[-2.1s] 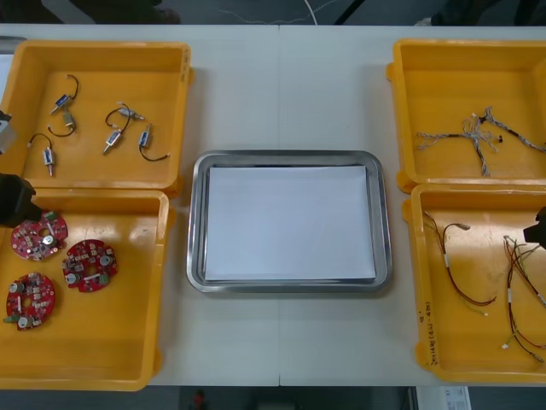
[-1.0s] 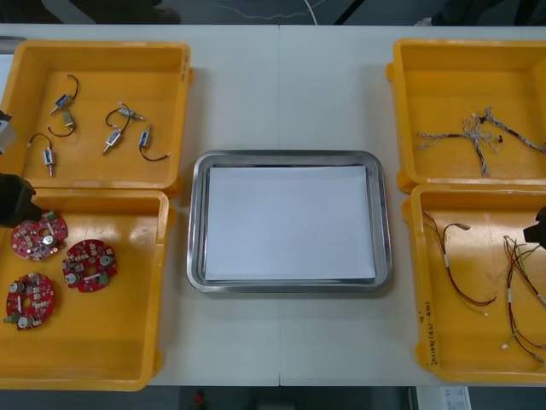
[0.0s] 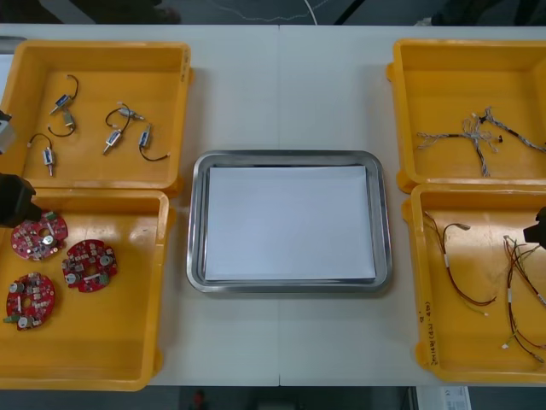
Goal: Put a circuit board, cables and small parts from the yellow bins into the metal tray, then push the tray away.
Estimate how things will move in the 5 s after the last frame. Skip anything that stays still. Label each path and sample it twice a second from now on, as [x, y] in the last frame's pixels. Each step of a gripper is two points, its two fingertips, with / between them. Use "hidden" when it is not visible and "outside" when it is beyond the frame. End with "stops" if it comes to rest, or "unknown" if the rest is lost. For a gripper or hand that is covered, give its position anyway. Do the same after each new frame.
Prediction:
red, black and yellow cable: [534, 290] [534, 290] [534, 290] [534, 290] [534, 290] [534, 290] [534, 290] [534, 290] [534, 290] [534, 290] [538, 267]
robot's left gripper: [37, 217]/[5, 215] [37, 217]/[5, 215] [37, 217]/[5, 215] [37, 217]/[5, 215] [37, 223]/[5, 221] [43, 232]/[11, 229] [43, 246]/[11, 243] [38, 239]/[13, 227] [58, 237]/[35, 224] [68, 250]/[47, 237] [69, 254]/[50, 238]
robot's right gripper: [526, 237]/outside [526, 237]/outside [526, 237]/outside [544, 246]/outside [542, 282]/outside outside outside [544, 318]/outside [535, 315]/outside [532, 315]/outside [540, 310]/[544, 308]

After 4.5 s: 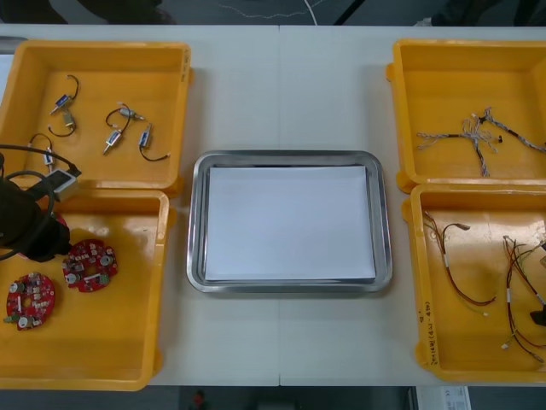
round red circuit board: [39, 235] [40, 235] [41, 235] [39, 228] [37, 215] [34, 203] [78, 188] [128, 180] hidden hidden hidden
red, black and yellow cable: [534, 290] [538, 267] [541, 244] [540, 228] [536, 216] [532, 204] [526, 200] [523, 203] stops
robot's left gripper: [68, 250]/[47, 237] [69, 254]/[50, 238] [61, 249]/[55, 244] [54, 251]/[49, 246] [24, 240]/[17, 235] [29, 232]/[24, 225] [83, 204]/[79, 196] [180, 202]/[176, 193] [228, 225]/[224, 217] [249, 250]/[244, 242] [251, 261]/[247, 253]
robot's right gripper: [532, 315]/outside [540, 310]/[544, 308] outside outside outside outside outside outside stops

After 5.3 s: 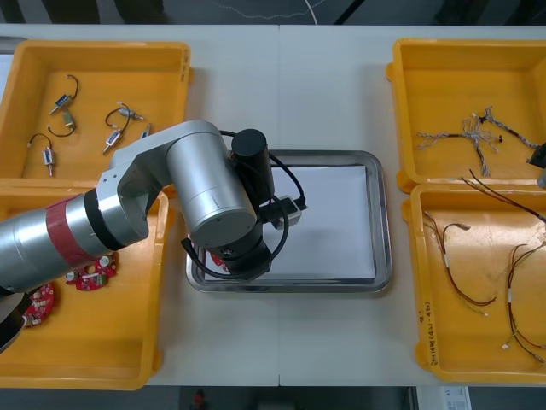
red, black and yellow cable: [521, 206] [520, 207] [519, 207] [480, 212] [416, 220] [352, 227] [338, 232] [329, 235] [326, 234] stops
robot's left gripper: [252, 264]/[248, 257] [258, 269]/[243, 248] [256, 264]/[239, 242] [225, 215]/[204, 196] [189, 143]/[162, 131] [113, 115]/[81, 112] [57, 124]/[23, 126] [51, 138]/[19, 143] [55, 132]/[25, 139] [61, 151]/[33, 156] [64, 154]/[37, 159]
robot's right gripper: outside outside outside [519, 226]/[519, 226] [447, 227]/[447, 227] [381, 228]/[381, 227] [357, 237]/[357, 236] [347, 245]/[347, 244] [344, 260]/[344, 242] [340, 261]/[340, 234] [346, 256]/[346, 228]

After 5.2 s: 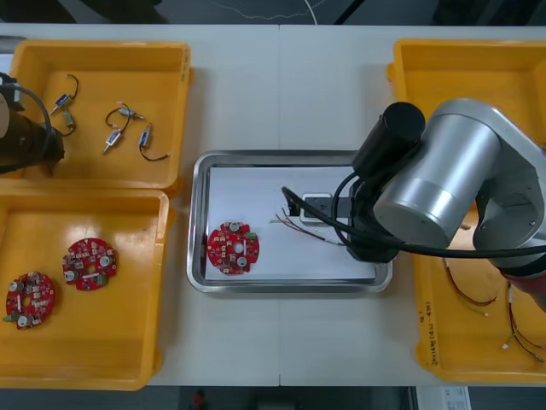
small solenoid with black wire: [46, 154] [46, 154] [46, 154] [42, 151] [36, 142] [50, 121] [95, 123] [143, 147] [191, 172] [223, 189] [229, 195]
robot's left gripper: [62, 155]/[35, 160] [64, 159]/[38, 164] [58, 161]/[49, 162] [58, 164]/[49, 166] [43, 150]/[33, 151] [58, 129]/[48, 130] [118, 128]/[109, 127] [199, 157]/[189, 155] [228, 186]/[220, 183] [232, 202]/[225, 200] [241, 205]/[217, 197]
robot's right gripper: [355, 245]/[356, 216] [381, 183]/[390, 149] [451, 133]/[471, 104] [511, 127]/[537, 106] outside outside outside [536, 124]/outside [536, 132]/outside [528, 129]/outside [512, 130]/[535, 118]

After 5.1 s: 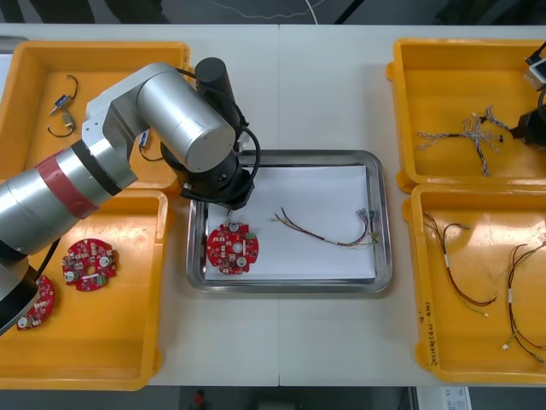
robot's left gripper: [241, 205]/[217, 197] [233, 197]/[208, 190] [211, 166]/[183, 161] [179, 129]/[148, 128] [116, 104]/[84, 107] [89, 114]/[57, 119] [87, 101]/[57, 107] [79, 87]/[50, 88] [71, 79]/[43, 81] [70, 89]/[43, 89] [76, 96]/[52, 98]
robot's right gripper: [512, 134]/[534, 122] [505, 143]/[527, 131] [504, 143]/[526, 132] [504, 143]/[527, 133] [504, 144]/[527, 135] [503, 145]/[527, 139] [503, 145]/[526, 139] [499, 144]/[523, 139] stops

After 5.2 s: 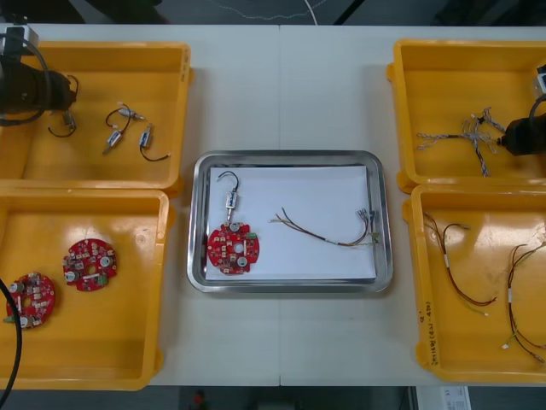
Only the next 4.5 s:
twisted grey cable: [516, 133] [521, 143] [526, 154] [534, 126] [516, 88] [428, 102] [343, 161] [325, 184] [326, 189] [327, 190]
small solenoid with black wire: [64, 99] [64, 99] [64, 99] [64, 99] hidden hidden hidden hidden [62, 76] [79, 84]
robot's left gripper: [76, 99]/[52, 100] [78, 100]/[53, 99] [83, 103]/[59, 102] [84, 103]/[61, 101] [75, 102]/[69, 101] [76, 97]/[70, 97] [63, 83]/[56, 82] [63, 78]/[56, 76] [71, 82]/[63, 81] [103, 93]/[94, 91]
robot's right gripper: [502, 144]/[518, 142] [509, 143]/[509, 143] [525, 163]/[525, 163] outside outside [424, 97]/[424, 97] [349, 165]/[349, 165] [321, 186]/[321, 186] [333, 189]/[334, 186] [329, 202]/[334, 177]

